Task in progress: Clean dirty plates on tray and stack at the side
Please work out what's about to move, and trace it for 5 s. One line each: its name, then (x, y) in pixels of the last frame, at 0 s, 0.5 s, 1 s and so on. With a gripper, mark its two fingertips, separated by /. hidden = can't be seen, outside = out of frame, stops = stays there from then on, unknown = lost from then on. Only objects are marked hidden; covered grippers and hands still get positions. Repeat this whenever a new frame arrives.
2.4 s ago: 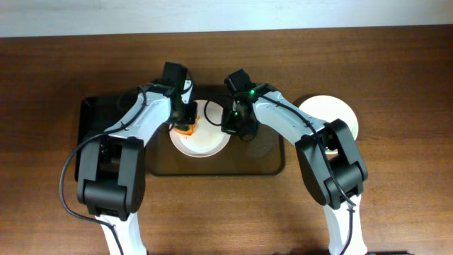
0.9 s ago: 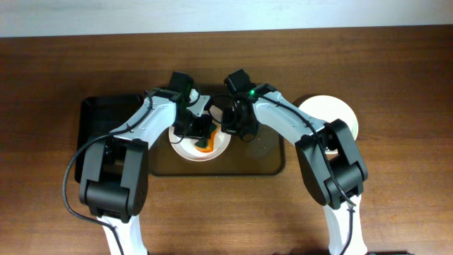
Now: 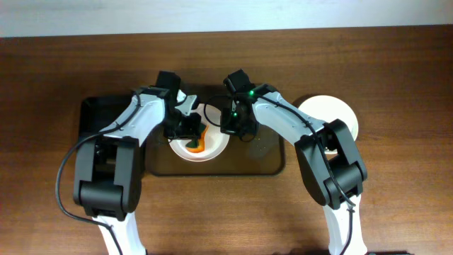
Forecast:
orange and green sponge: (197, 139) (181, 119) (164, 100) (164, 100) (164, 100) (164, 100) (157, 103) (128, 117) (118, 127) (112, 133) (111, 132)
white plate: (199, 132) (213, 118) (226, 103) (246, 91) (247, 90) (245, 100) (323, 106) (326, 123) stops
robot's left gripper: (198, 135)/(198, 135) (168, 92)/(168, 92) (165, 96)/(165, 96) (165, 96)/(165, 96) (164, 96)/(164, 96) (164, 96)/(164, 96) (163, 96)/(163, 96) (117, 114)/(117, 114) (105, 125)/(105, 125) (95, 123)/(128, 112) (94, 102)/(129, 90)
robot's right gripper: (227, 132)/(227, 132) (227, 132)/(227, 132) (258, 100)/(258, 100) (267, 91)/(268, 91) (263, 92)/(263, 92) (277, 93)/(277, 93) (359, 123)/(359, 123) (341, 118)/(360, 132) (286, 104)/(311, 108) (286, 99)/(311, 102) (310, 64)/(352, 68)

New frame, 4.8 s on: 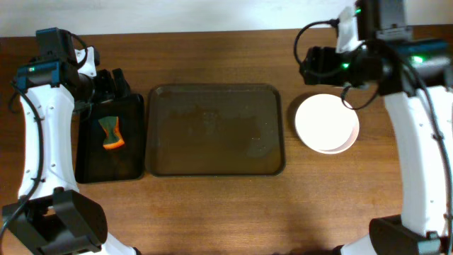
robot's left gripper: (93, 102)/(128, 90) (94, 102)/(129, 90) (94, 102)/(129, 90) (95, 102)/(130, 90) (95, 102)/(130, 90) (95, 102)/(130, 90) (90, 91)/(126, 81) (98, 149)/(140, 147) (108, 166)/(149, 167) stops
robot's right gripper: (298, 68)/(327, 71) (321, 73)/(366, 77) (338, 72)/(385, 71) (331, 141)/(372, 139) (316, 155)/(352, 151) stops

